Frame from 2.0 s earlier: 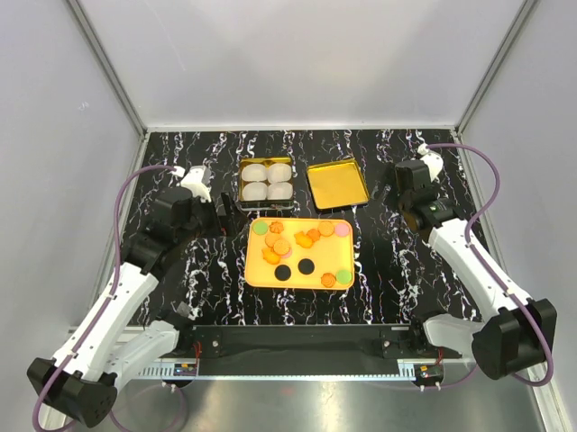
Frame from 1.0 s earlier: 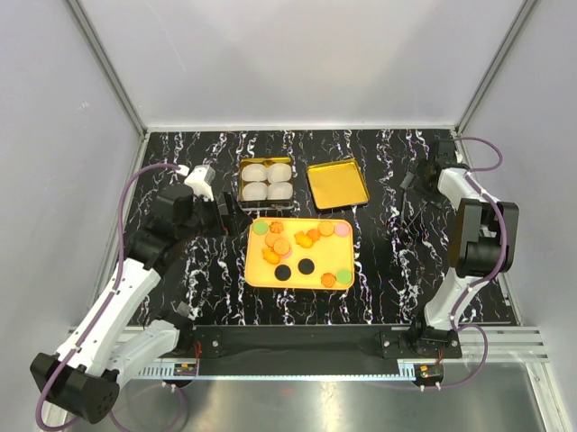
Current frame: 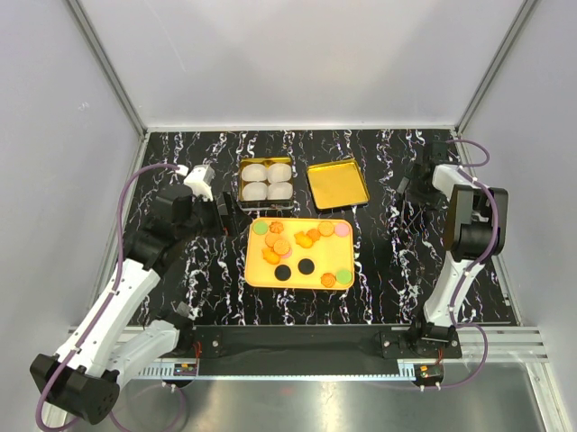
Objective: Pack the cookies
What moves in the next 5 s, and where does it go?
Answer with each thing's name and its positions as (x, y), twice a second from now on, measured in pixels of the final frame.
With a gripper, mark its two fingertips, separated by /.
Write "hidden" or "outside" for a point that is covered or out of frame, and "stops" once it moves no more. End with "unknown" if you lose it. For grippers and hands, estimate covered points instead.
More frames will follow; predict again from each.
metal tongs: (412, 203) (411, 200) (412, 188) (393, 184) (358, 195) (321, 227) (304, 237) (300, 246) stops
robot's right gripper: (402, 198)/(425, 208) (403, 199)/(420, 206) (404, 194)/(417, 198) (391, 186)/(404, 190) (358, 194)/(368, 195) (312, 231)/(324, 228) (301, 243)/(314, 237) (297, 252)/(312, 245) (298, 254)/(312, 246) (299, 258)/(310, 251) (301, 253)/(310, 248)

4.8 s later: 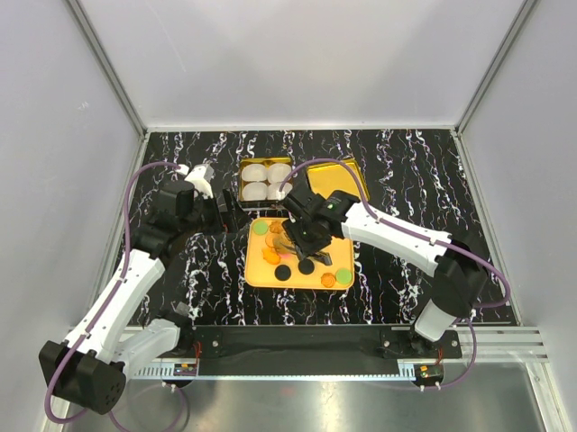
metal tongs: (301, 251) (300, 242) (286, 207) (273, 177) (271, 177) (270, 178) (275, 175) (300, 191) (322, 236) (326, 263) (326, 271)
round orange cookie: (281, 244) (278, 233) (268, 199) (258, 169) stops
robot's right gripper: (301, 257)/(310, 251) (298, 246)/(308, 240) (285, 181)/(294, 177) (273, 181)/(282, 178) (269, 180)/(278, 178) (267, 182)/(279, 178) (269, 180)/(281, 176) (294, 184)/(307, 180) (324, 246)/(337, 241) (321, 270)/(335, 262) (323, 277)/(338, 270)

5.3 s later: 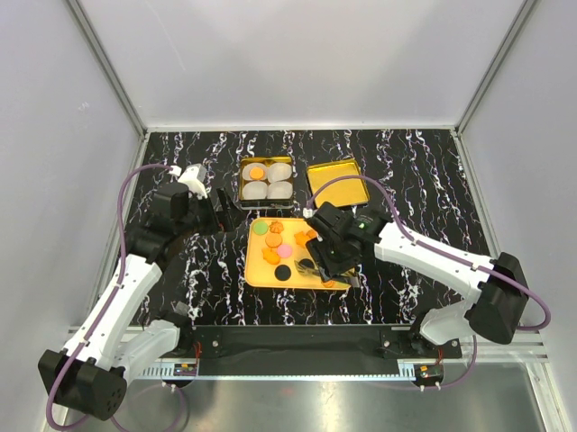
metal tongs: (327, 274) (329, 276) (328, 268) (318, 233) (303, 189) (291, 178) (290, 178) (293, 177) (311, 185) (317, 248) (307, 274)
round black cookie: (306, 266) (307, 266) (309, 257) (298, 221) (286, 178) (279, 171) stops
robot's right gripper: (324, 279)/(339, 271) (326, 282)/(338, 275) (327, 273)/(337, 268) (317, 245)/(327, 240) (301, 186)/(311, 183) (290, 186)/(299, 183) (286, 180)/(299, 177) (289, 183)/(300, 179) (308, 177)/(320, 173) (312, 258)/(324, 252) (304, 278)/(319, 269)

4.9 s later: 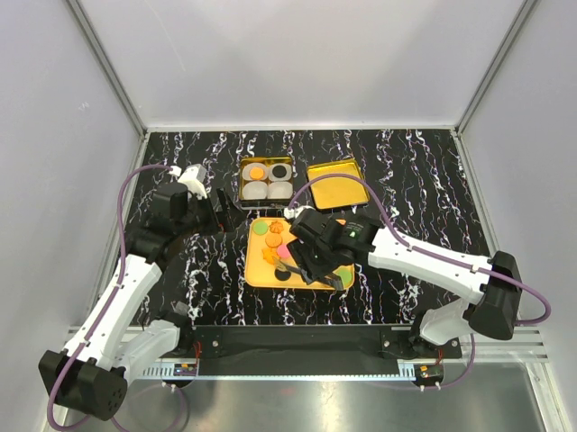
metal tongs: (307, 273) (306, 278) (305, 283) (309, 280) (305, 234) (274, 199) stops
round black cookie: (282, 273) (282, 273) (282, 272) (288, 268) (283, 218) (259, 186) (256, 188) stops
robot's right gripper: (305, 278)/(319, 269) (302, 283)/(318, 273) (302, 289)/(316, 279) (306, 286)/(316, 279) (307, 246)/(317, 240) (271, 196)/(281, 192) (266, 203)/(275, 198) stops

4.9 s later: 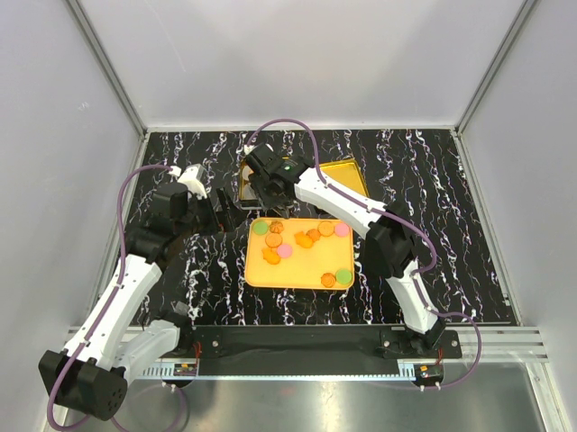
metal tongs: (270, 198) (271, 197) (288, 210) (302, 239) (302, 251) (301, 255) (299, 256) (299, 257) (301, 258) (306, 254) (310, 237)
round pink cookie: (284, 251) (284, 251) (284, 251) (284, 251) (284, 251) (284, 251) (284, 251) (284, 251) (285, 249) (289, 244) (290, 225)
robot's right gripper: (268, 206)/(279, 201) (268, 204)/(280, 198) (283, 195)/(294, 190) (300, 245)/(311, 238) (299, 257)/(310, 250) (299, 261)/(312, 253) (298, 264)/(311, 255) (299, 267)/(313, 257) (299, 267)/(311, 259) (305, 263)/(314, 257) (309, 247)/(319, 242)

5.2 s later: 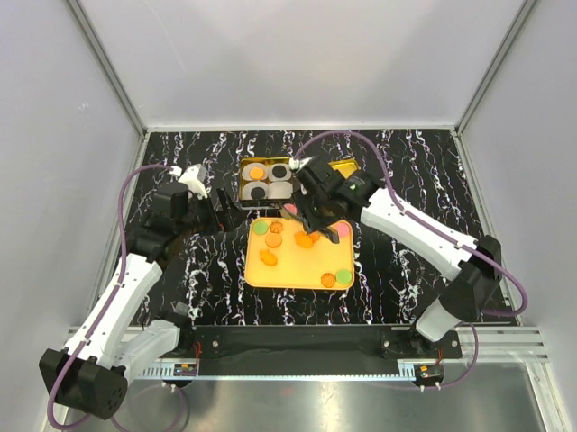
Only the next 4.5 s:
metal tongs: (310, 224) (299, 195) (294, 197) (293, 198) (305, 189) (364, 175) (414, 185) (408, 204) stops
round pink cookie: (288, 211) (283, 184) (282, 188) stops
robot's right gripper: (307, 227)/(318, 223) (296, 199)/(307, 195) (293, 202)/(303, 198) (292, 203)/(304, 198) (292, 198)/(305, 193) (364, 165)/(377, 166) (402, 189)/(417, 195) (396, 205)/(417, 213) (400, 197)/(424, 207) (363, 167)/(375, 170)

